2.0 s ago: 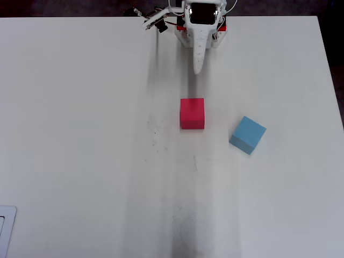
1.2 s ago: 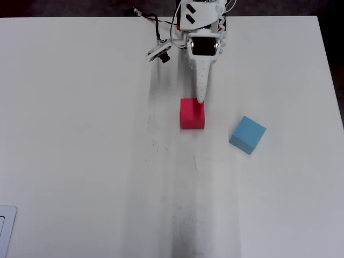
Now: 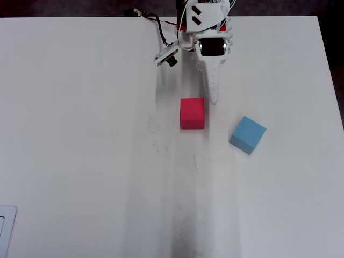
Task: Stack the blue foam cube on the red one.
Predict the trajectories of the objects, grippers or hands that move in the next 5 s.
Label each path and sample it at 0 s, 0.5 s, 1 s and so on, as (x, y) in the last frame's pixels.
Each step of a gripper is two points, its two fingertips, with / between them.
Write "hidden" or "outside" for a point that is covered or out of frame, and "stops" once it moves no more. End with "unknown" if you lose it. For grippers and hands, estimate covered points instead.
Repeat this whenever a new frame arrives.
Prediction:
blue foam cube: (247, 135) (247, 135) (247, 135) (247, 135) (247, 136) (246, 137) (245, 138) (248, 127) (253, 109) (235, 93) (207, 83)
gripper: (213, 101)/(214, 103) (232, 96)/(225, 105) (247, 110)/(234, 127) (254, 122)/(240, 139) (255, 128)/(244, 142) (257, 132)/(250, 141) (257, 133)/(252, 140) (254, 132)/(250, 137) (262, 111)/(257, 116) (247, 81)/(244, 86) (209, 79)/(208, 82)

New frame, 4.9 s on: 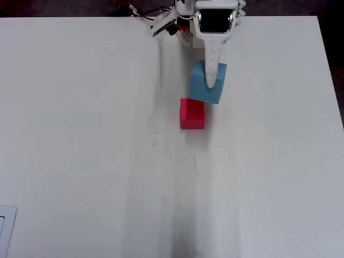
blue foam cube: (208, 82) (203, 90) (199, 99) (196, 104) stops
gripper: (216, 77)/(214, 80) (203, 86)/(202, 90) (201, 93)/(200, 98) (199, 97)/(198, 102) (196, 97)/(195, 102) (197, 96)/(194, 112) (212, 86)/(211, 101) (214, 70)/(214, 74) (211, 70)/(211, 71) (213, 76)/(213, 77) (214, 78)/(214, 79)

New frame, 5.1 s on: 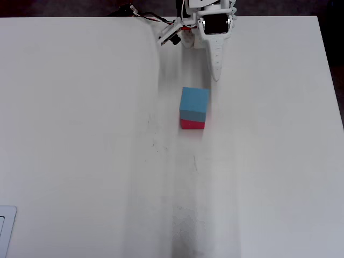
gripper: (214, 78)/(214, 79) (210, 78)/(210, 80) (200, 80)/(200, 81) (191, 82)/(190, 83) (188, 89)/(187, 90) stops

